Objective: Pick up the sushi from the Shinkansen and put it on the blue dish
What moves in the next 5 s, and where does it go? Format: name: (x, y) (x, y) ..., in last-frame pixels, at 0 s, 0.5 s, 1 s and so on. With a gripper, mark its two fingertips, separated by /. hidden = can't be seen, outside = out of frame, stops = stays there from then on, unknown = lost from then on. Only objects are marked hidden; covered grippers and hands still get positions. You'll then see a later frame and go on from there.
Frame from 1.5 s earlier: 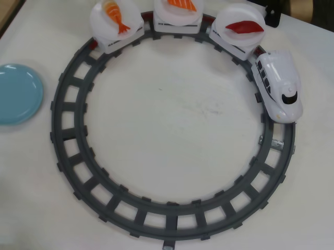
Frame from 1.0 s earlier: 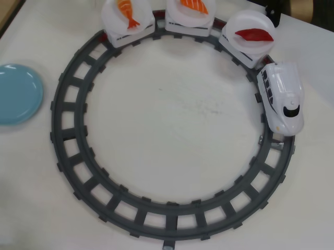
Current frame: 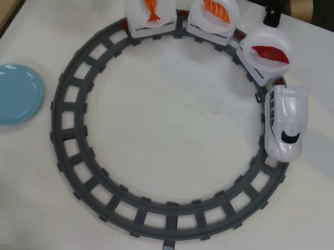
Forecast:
red tuna sushi: (271, 55) (276, 66) (281, 77) (286, 88) (288, 100) (289, 113) (288, 125) (285, 138) (282, 150) (276, 161) (270, 172)
orange salmon sushi: (217, 10) (227, 16) (238, 23) (248, 29) (258, 37) (267, 46) (274, 56) (280, 67) (285, 78) (289, 90) (291, 102)
shrimp sushi: (151, 3) (164, 3) (176, 3) (188, 3) (201, 5) (213, 8) (225, 13) (235, 18) (246, 24) (256, 32) (265, 40)
white toy Shinkansen engine: (286, 123) (283, 135) (281, 147) (278, 158) (272, 170) (264, 181) (254, 190) (244, 198) (233, 206) (220, 212) (207, 217)
train car with white plate: (266, 55) (272, 66) (278, 76) (284, 87) (287, 99) (290, 111) (289, 123) (287, 135) (284, 148) (279, 160) (273, 172)
train car with white plate: (214, 17) (224, 23) (235, 29) (245, 35) (254, 43) (263, 52) (270, 63) (276, 73) (282, 83) (286, 95) (289, 106)
train car with white plate: (151, 10) (163, 10) (175, 9) (187, 9) (199, 12) (210, 16) (221, 21) (232, 27) (242, 33) (251, 41) (260, 48)
white robot gripper: outside outside outside outside outside outside outside outside (127, 191)/(112, 210) (139, 200)/(127, 222) (154, 212)/(146, 236)

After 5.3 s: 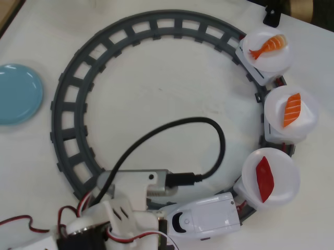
red tuna sushi: (265, 179) (255, 189) (243, 197) (230, 202) (218, 206) (205, 211) (191, 213) (180, 214) (101, 128) (28, 107) (7, 106)
orange salmon sushi: (292, 110) (292, 123) (289, 136) (284, 148) (278, 160) (272, 171) (268, 177) (259, 186) (248, 195) (235, 203) (222, 209)
shrimp sushi: (270, 46) (278, 56) (284, 68) (288, 81) (291, 93) (295, 106) (295, 113) (294, 124) (291, 138) (287, 151) (282, 163)
white toy Shinkansen engine: (198, 219) (182, 221) (166, 221) (152, 217) (138, 213) (124, 209) (116, 205) (105, 198) (96, 189) (88, 179) (80, 167)
train car with white plate: (269, 179) (260, 188) (249, 197) (237, 203) (224, 209) (211, 216) (204, 217) (189, 219) (172, 219) (157, 218) (142, 215)
train car with white plate: (291, 114) (291, 126) (288, 139) (283, 151) (277, 163) (271, 175) (267, 180) (258, 189) (247, 198) (234, 205) (221, 212)
train car with white plate: (266, 54) (272, 65) (279, 75) (283, 87) (287, 99) (291, 110) (291, 117) (290, 128) (287, 142) (283, 154) (277, 166)
white robot gripper: (161, 224)/(158, 248) (167, 231)/(159, 249) (187, 237)/(179, 249) (191, 225)/(186, 242) (195, 213)/(193, 235) (199, 201)/(199, 228) (192, 201)/(193, 226) (184, 205)/(185, 221) (103, 120)/(99, 135) (27, 100)/(25, 115) (7, 98)/(5, 114)

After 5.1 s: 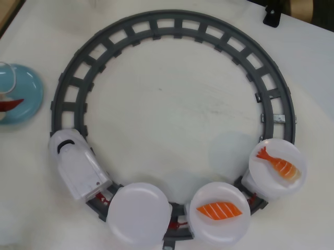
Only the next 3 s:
red tuna sushi: (5, 106) (13, 98) (17, 93) stops
orange salmon sushi: (219, 210) (204, 214) (189, 217) (173, 217) (157, 215) (141, 211) (128, 206)
shrimp sushi: (281, 166) (272, 177) (262, 188) (251, 198) (238, 206) (223, 212) (210, 217)
white toy Shinkansen engine: (79, 165) (73, 152) (69, 139) (66, 126) (64, 112) (65, 100) (66, 90)
train car with white plate: (139, 214) (125, 208) (112, 201) (100, 192) (89, 182) (79, 170) (72, 159)
train car with white plate: (219, 213) (204, 217) (189, 219) (173, 219) (157, 218) (141, 214) (128, 210)
train car with white plate: (276, 168) (268, 179) (259, 190) (248, 198) (235, 206) (220, 212) (208, 217)
white robot gripper: (5, 97)/(4, 114) (7, 88)/(10, 107) (8, 82)/(13, 103) outside outside outside outside

